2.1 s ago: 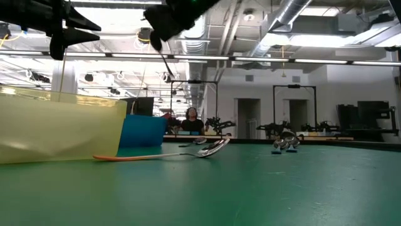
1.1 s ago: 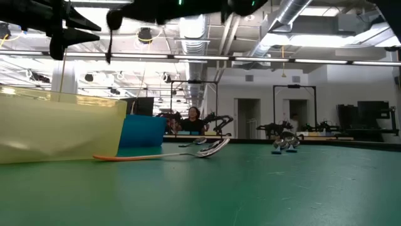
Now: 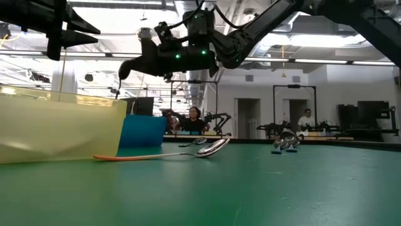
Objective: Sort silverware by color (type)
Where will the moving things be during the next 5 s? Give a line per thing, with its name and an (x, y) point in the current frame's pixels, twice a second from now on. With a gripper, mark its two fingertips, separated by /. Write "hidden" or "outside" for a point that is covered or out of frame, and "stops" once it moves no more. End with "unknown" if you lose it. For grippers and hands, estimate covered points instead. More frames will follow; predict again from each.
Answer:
dark-handled spoon: (120, 87) (116, 94) (115, 100) (112, 99) hidden hidden hidden hidden hidden hidden hidden
robot's right gripper: (126, 65)/(126, 65) (123, 75)/(123, 75) (123, 78)/(123, 78) (123, 73)/(123, 73) (120, 79)/(120, 79) (111, 90)/(112, 90) (113, 97)/(115, 98) (114, 101)/(118, 102) (170, 83)/(172, 83) (232, 84)/(235, 84) (310, 73)/(314, 74)

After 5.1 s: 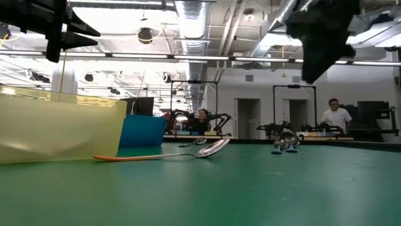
blue-handled spoon: (279, 147) (279, 147) (280, 146) (287, 145) (295, 138) (291, 125) (305, 80) (351, 33) hidden hidden hidden
robot's right gripper: (303, 80)/(309, 83) (281, 115)/(288, 115) (273, 138)/(286, 137) (276, 153)/(287, 151) (281, 151)/(281, 151) (270, 130)/(270, 130) (278, 87)/(278, 87) (325, 43)/(325, 43) outside outside outside

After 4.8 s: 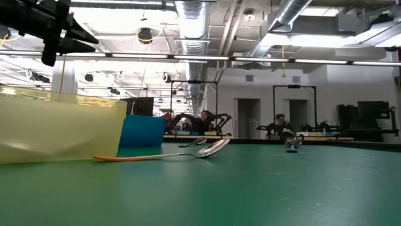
robot's right gripper: outside outside outside outside outside outside outside outside/(315, 2) (232, 44)/(234, 56) (219, 115)/(231, 129) (214, 137)/(228, 149)

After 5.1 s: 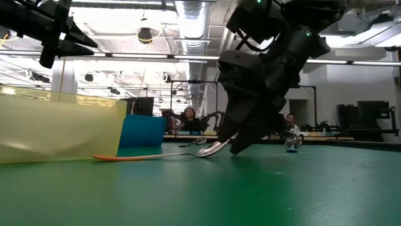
orange-handled spoon: (168, 154) (170, 149) (167, 146) (158, 153) hidden hidden hidden (41, 60) (34, 51) (28, 41) (27, 37)
robot's right gripper: (219, 142)/(232, 153) (220, 147)/(230, 154) (220, 151)/(220, 152) (222, 137)/(222, 137) (233, 75)/(233, 75) (205, 8)/(205, 8) (140, 4)/(140, 4) (96, 41)/(96, 41) (82, 38)/(82, 38) (73, 32)/(73, 32) (66, 31)/(66, 31)

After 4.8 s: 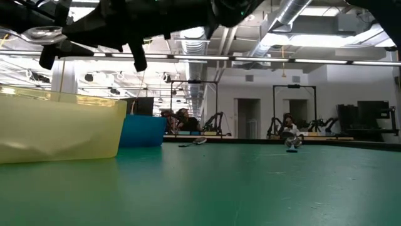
orange-handled spoon: (24, 36) (31, 38) (38, 41) (39, 85) (41, 86) (42, 82) (36, 84) (19, 96) hidden hidden hidden
robot's right gripper: (67, 33)/(67, 33) (75, 45)/(75, 45) (88, 47)/(88, 47) (84, 72)/(84, 72) (88, 76)/(88, 76) (88, 69)/(88, 69) (77, 74)/(77, 74) (56, 90)/(56, 90) (64, 101)/(65, 101) (64, 104)/(70, 106) (130, 32)/(135, 37)

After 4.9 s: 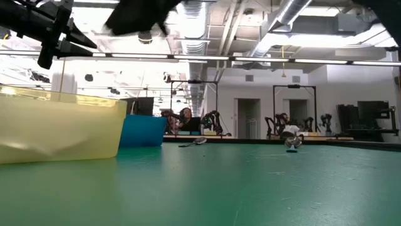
robot's left gripper: (93, 55)/(97, 49) (94, 55)/(97, 49) (94, 55)/(97, 49) (94, 55)/(97, 49) (94, 55)/(97, 49) (94, 55)/(97, 49) (94, 55)/(97, 49) (94, 55)/(97, 49) (94, 55)/(97, 49) (100, 56)/(102, 54) (138, 68)/(138, 68)
robot's right gripper: (104, 41)/(111, 46) (196, 65)/(200, 65) (204, 96)/(211, 98) (200, 111)/(210, 114) (201, 135)/(211, 136) (197, 136)/(205, 138) (206, 139)/(208, 139) (211, 127)/(211, 127) (208, 124)/(203, 121) (200, 100)/(200, 100) (211, 15)/(211, 15)

